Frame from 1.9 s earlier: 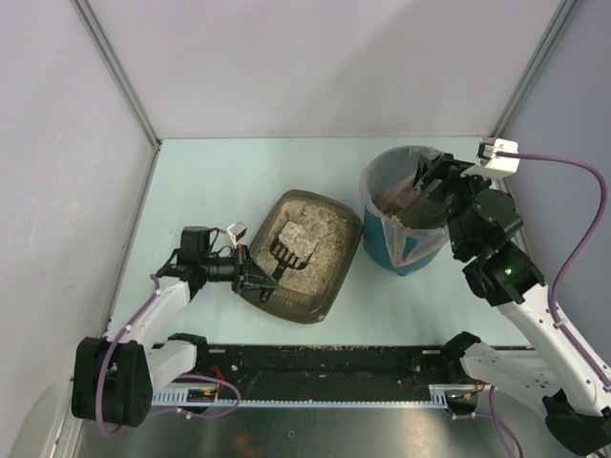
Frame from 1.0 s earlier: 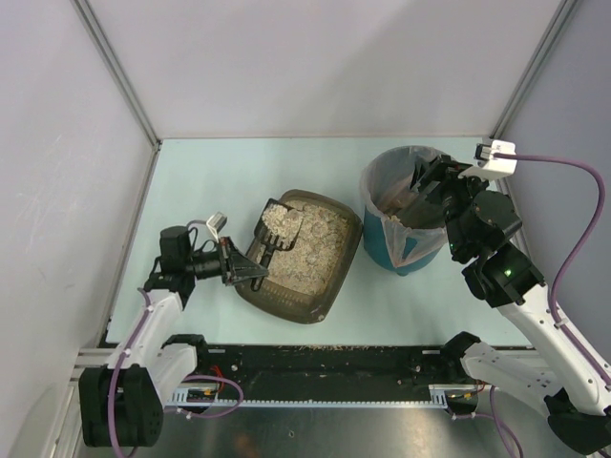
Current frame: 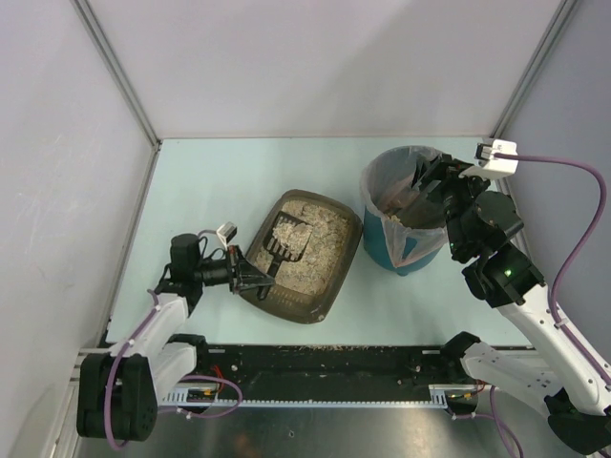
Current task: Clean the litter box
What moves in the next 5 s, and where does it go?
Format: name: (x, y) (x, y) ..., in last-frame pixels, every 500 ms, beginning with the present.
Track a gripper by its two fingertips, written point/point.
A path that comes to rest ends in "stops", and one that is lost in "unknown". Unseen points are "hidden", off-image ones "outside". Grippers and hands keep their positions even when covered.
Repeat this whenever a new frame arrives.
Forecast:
robot's left gripper: (274, 282)/(275, 280) (273, 278)/(273, 276) (275, 275)/(275, 274) (275, 278)/(275, 277) (276, 284)/(277, 283) (272, 275)/(273, 274) (268, 271)/(268, 270) (271, 275)/(271, 274) (274, 276)/(274, 274) (278, 281)/(278, 280) (277, 280)/(277, 279)

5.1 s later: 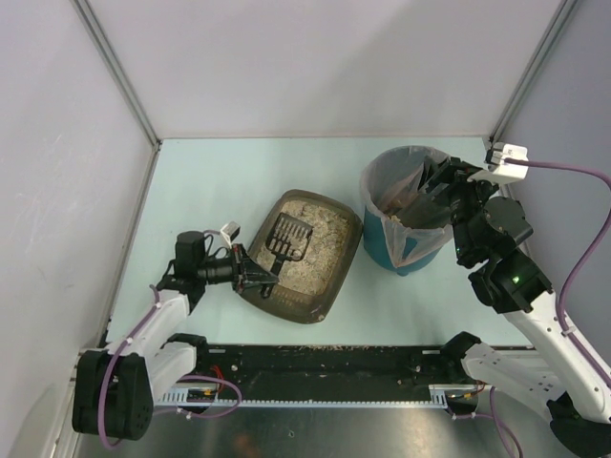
black slotted litter scoop: (286, 247) (276, 229) (297, 204) (326, 183) (354, 169) (383, 165) (400, 171) (399, 176) (402, 174) (406, 187) (407, 190)
robot's left gripper: (278, 280)/(278, 279) (275, 261)/(276, 259) (295, 241)/(296, 239) (321, 224)/(321, 222) (351, 207)/(352, 205) (373, 202)/(375, 200) (386, 208)/(389, 209) (366, 217)/(369, 219) (362, 208)/(365, 211) (358, 208)/(361, 211) (351, 205)/(353, 208)
robot's right gripper: (429, 156)/(461, 162) (429, 156)/(461, 162) (428, 157)/(461, 162) (430, 158)/(462, 164) (437, 160)/(470, 167) (443, 162)/(476, 170) stops

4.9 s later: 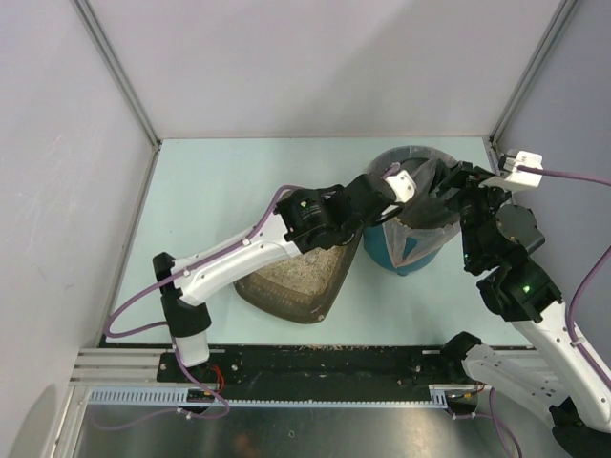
black slotted litter scoop: (407, 191) (410, 183) (377, 153) (314, 196) (288, 254) (287, 267) (289, 272) (293, 271) (299, 263) (303, 254) (305, 250)
robot's left gripper: (351, 205)/(353, 208) (358, 206)/(361, 209) (344, 196)/(348, 198) (299, 234)/(302, 234) (279, 287)/(282, 285) (283, 287)/(285, 285) (286, 290)/(289, 287) (287, 289)/(289, 287) (292, 283)/(294, 281) (297, 275)/(299, 273) (299, 272)/(301, 270)
robot's right gripper: (442, 159)/(475, 166) (442, 160)/(475, 167) (441, 162)/(475, 170) (434, 162)/(467, 169) (430, 164)/(462, 171) (432, 165)/(464, 172) stops

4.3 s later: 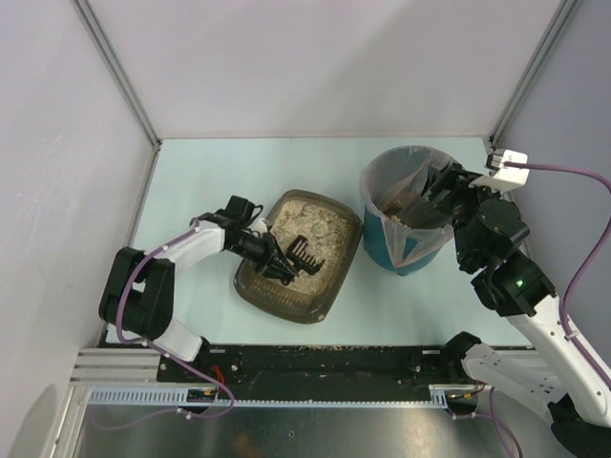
black slotted litter scoop: (303, 256) (305, 251) (307, 247) (308, 243) (305, 239) (300, 233) (295, 231) (291, 230) stops
robot's left gripper: (295, 278)/(297, 276) (300, 271)/(302, 269) (299, 271)/(301, 269) (299, 269)/(301, 267) (297, 267)/(298, 265) (290, 263)/(291, 261) (289, 261)/(289, 260) (283, 266)/(284, 264) stops

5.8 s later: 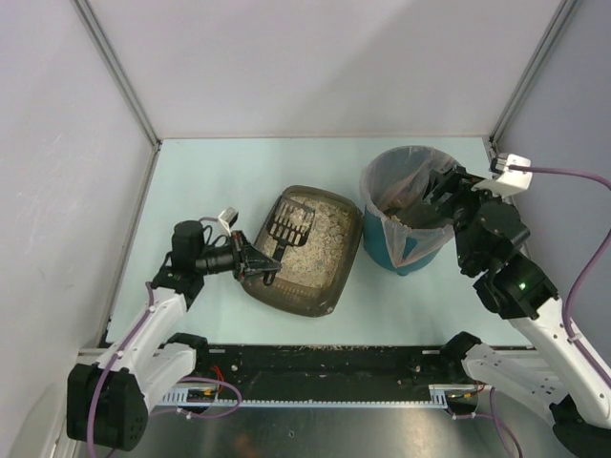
black slotted litter scoop: (288, 231) (288, 235) (287, 238) (286, 231) (289, 220) (325, 197) (360, 182) (382, 180) (387, 177) (391, 178) (395, 181)
robot's left gripper: (280, 266)/(281, 265) (279, 271)/(279, 270) (278, 277)/(279, 275) (278, 273)/(278, 271) (283, 256)/(284, 254) (315, 232)/(316, 230) (346, 224)/(348, 222) (367, 221)/(369, 220) (369, 219)/(372, 219) (368, 224)/(372, 226) (363, 220)/(366, 222)
robot's right gripper: (434, 170)/(465, 179) (423, 175)/(454, 182) (415, 174)/(446, 181) (415, 177)/(445, 184) (420, 175)/(450, 182) (423, 176)/(454, 183) (427, 175)/(458, 183) (431, 176)/(462, 184) (434, 176)/(465, 185) (433, 177)/(465, 185) (426, 174)/(458, 181)

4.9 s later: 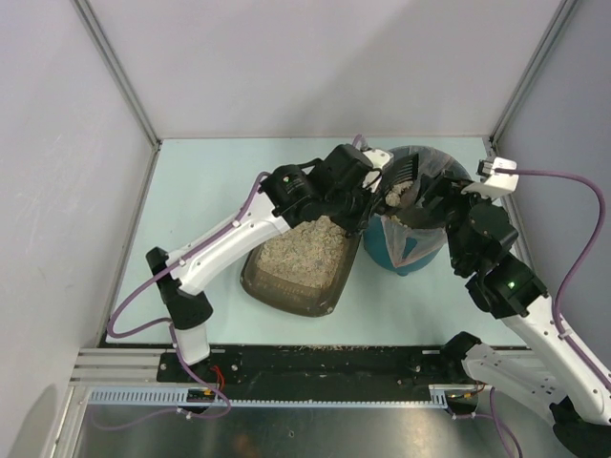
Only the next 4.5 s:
black slotted litter scoop: (394, 184) (401, 162) (403, 173) (403, 172) (405, 169) (397, 163) (373, 161) (310, 188) (288, 231) (283, 247)
robot's left gripper: (364, 223)/(367, 225) (367, 200)/(370, 202) (365, 208)/(368, 210) (366, 210)/(369, 212) (377, 207)/(381, 209) (375, 198)/(378, 199) (352, 207)/(355, 207) (303, 234)/(305, 233) (289, 262)/(291, 261) (280, 273)/(283, 272)
robot's right gripper: (426, 174)/(457, 182) (433, 173)/(465, 180) (430, 173)/(462, 181) (431, 173)/(463, 181) (435, 175)/(467, 183) (438, 178)/(470, 187) (438, 178)/(469, 188) (431, 179)/(463, 187) stops

